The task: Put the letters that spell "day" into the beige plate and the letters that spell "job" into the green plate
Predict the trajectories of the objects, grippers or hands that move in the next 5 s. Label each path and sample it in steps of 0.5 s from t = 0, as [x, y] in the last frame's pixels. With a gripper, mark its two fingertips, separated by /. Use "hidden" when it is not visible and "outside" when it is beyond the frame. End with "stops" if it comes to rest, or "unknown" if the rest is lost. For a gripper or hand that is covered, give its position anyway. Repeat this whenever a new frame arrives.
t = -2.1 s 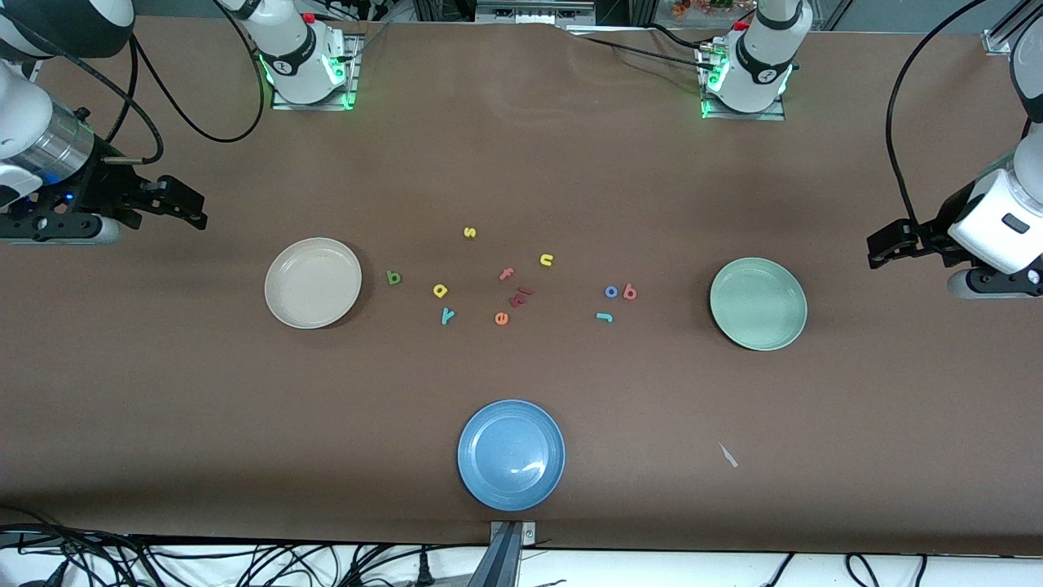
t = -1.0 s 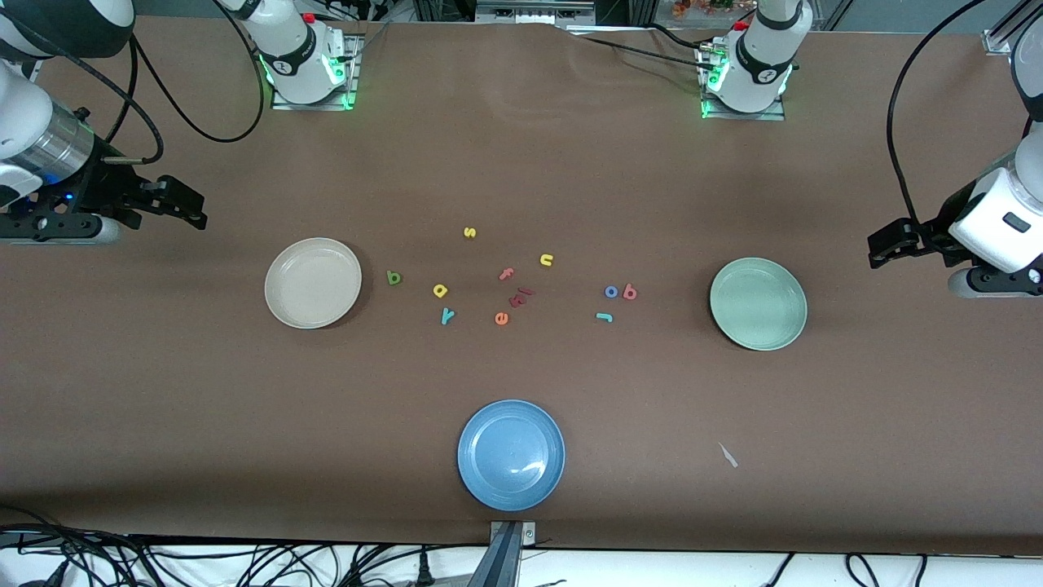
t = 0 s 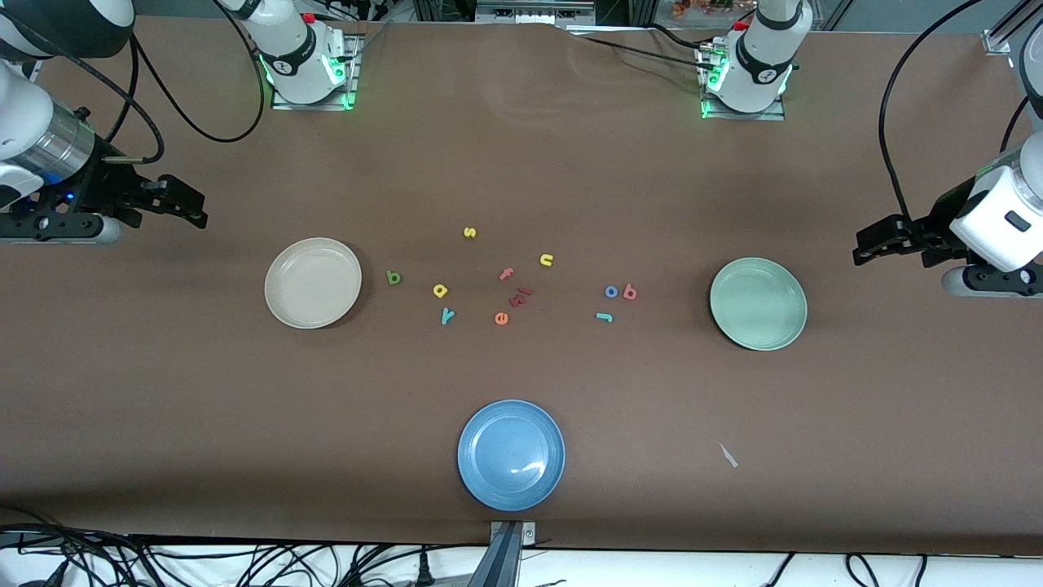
robot's left gripper: [858, 258]/[920, 260] [863, 258]/[924, 260] [863, 258]/[924, 260] [861, 254]/[920, 256] [864, 254]/[924, 256] [864, 254]/[924, 255] [863, 254]/[924, 256] [823, 260]/[881, 263] [704, 286]/[753, 288] [637, 309]/[677, 306] [623, 292]/[649, 290]
robot's right gripper: [149, 225]/[208, 226] [149, 225]/[208, 225] [149, 225]/[208, 225] [149, 225]/[208, 225] [149, 225]/[208, 225] [149, 225]/[208, 225] [150, 225]/[209, 225] [151, 225]/[210, 225] [206, 233]/[263, 228] [295, 265]/[345, 257] [354, 275]/[383, 269]

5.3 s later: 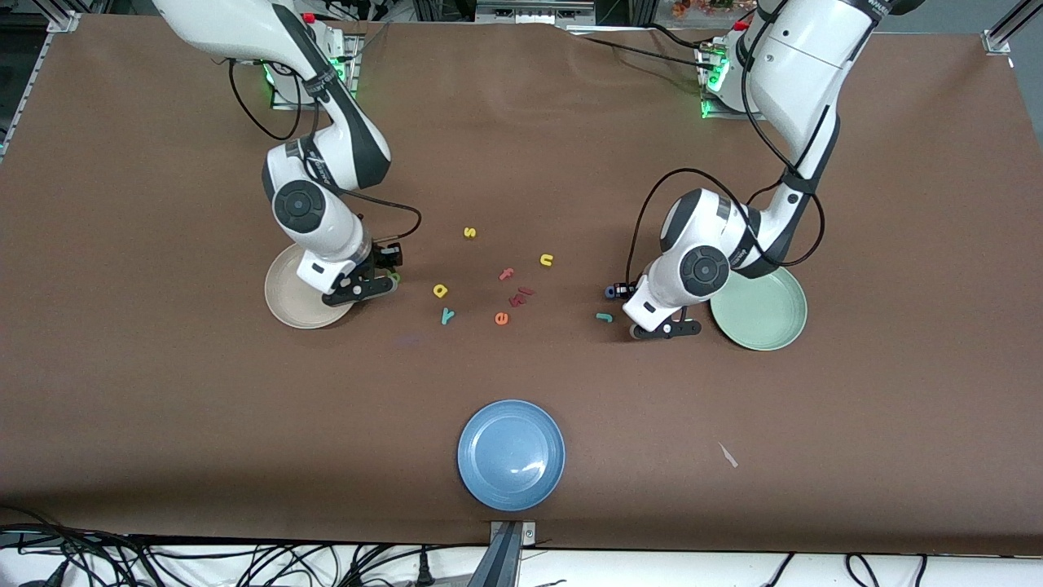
green letter d: [393, 277] hidden hidden hidden hidden hidden hidden [324, 274] stops
robot's left gripper: [623, 293]/[647, 292] [620, 290]/[641, 288] [622, 294]/[636, 292] [628, 299]/[640, 298] [736, 297]/[749, 296] [770, 297]/[782, 296] [762, 309]/[792, 308] [686, 313]/[729, 304] [598, 306]/[633, 298] [595, 294]/[623, 288] [595, 289]/[620, 284]
robot's right gripper: [368, 277]/[394, 271] [378, 279]/[402, 273] [383, 280]/[404, 275] [389, 280]/[400, 277] [330, 279]/[342, 277] [318, 274]/[331, 272] [330, 291]/[370, 281] [411, 279]/[438, 269] [425, 293]/[452, 282] [433, 293]/[449, 287] [437, 292]/[448, 288]

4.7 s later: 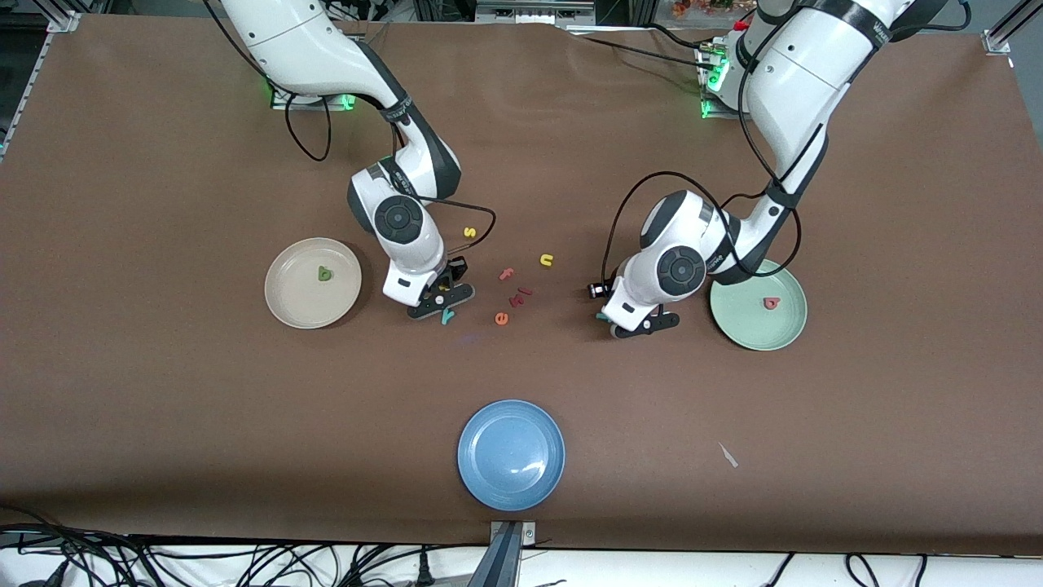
yellow letter a: hidden hidden [361, 295] [312, 295] hidden hidden [302, 295] stops
robot's left gripper: [595, 291]/[622, 285] [598, 289]/[618, 285] [605, 289]/[615, 287] [656, 303]/[667, 300] [736, 296]/[747, 295] [740, 299]/[759, 298] [690, 322]/[728, 298] [615, 337]/[636, 300] [601, 335]/[616, 300] [596, 325]/[606, 302] [602, 320]/[604, 316]
robot's right gripper: [436, 292]/[448, 287] [426, 294]/[437, 289] [318, 292]/[330, 289] [287, 289]/[312, 285] [330, 296]/[367, 298] [413, 305]/[439, 320] [442, 309]/[465, 323] [443, 310]/[465, 324] [449, 316]/[458, 321] [392, 310]/[403, 315] [303, 280]/[314, 282]

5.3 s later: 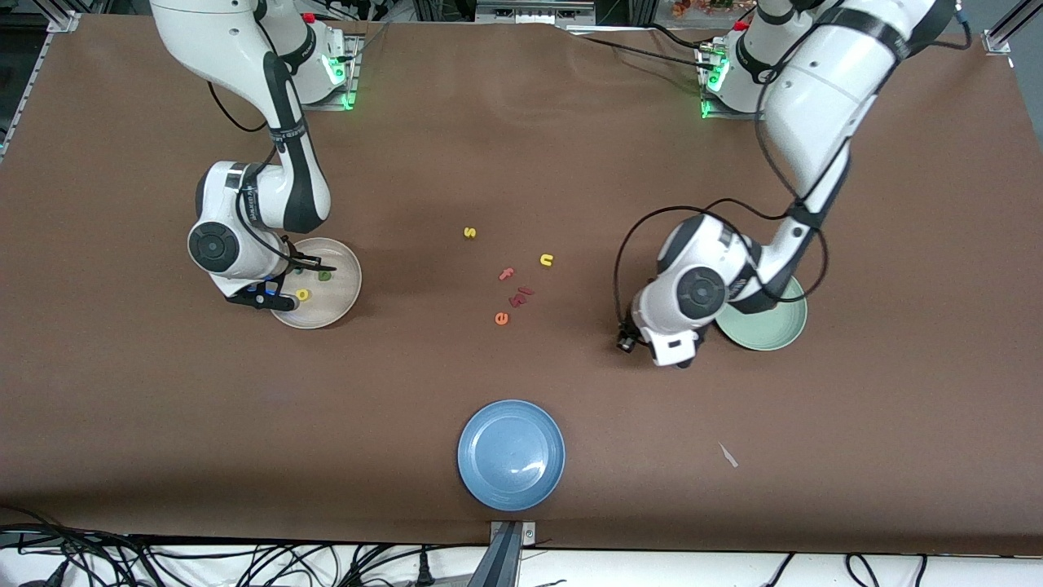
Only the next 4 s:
robot's left gripper: [622, 327]/[624, 323] [722, 291]/[725, 288] [730, 276]/[735, 273] [747, 297]/[779, 280] [817, 278]/[871, 268] [861, 277]/[922, 268] [845, 275]/[908, 270] [865, 273]/[929, 271] [859, 267]/[923, 267]
robot's right gripper: [295, 262]/[310, 264] [278, 258]/[323, 263] [249, 275]/[302, 276] [164, 263]/[224, 261] [122, 220]/[181, 221] [139, 222]/[199, 226] [117, 225]/[178, 225] [120, 225]/[181, 225] [126, 226]/[187, 225]

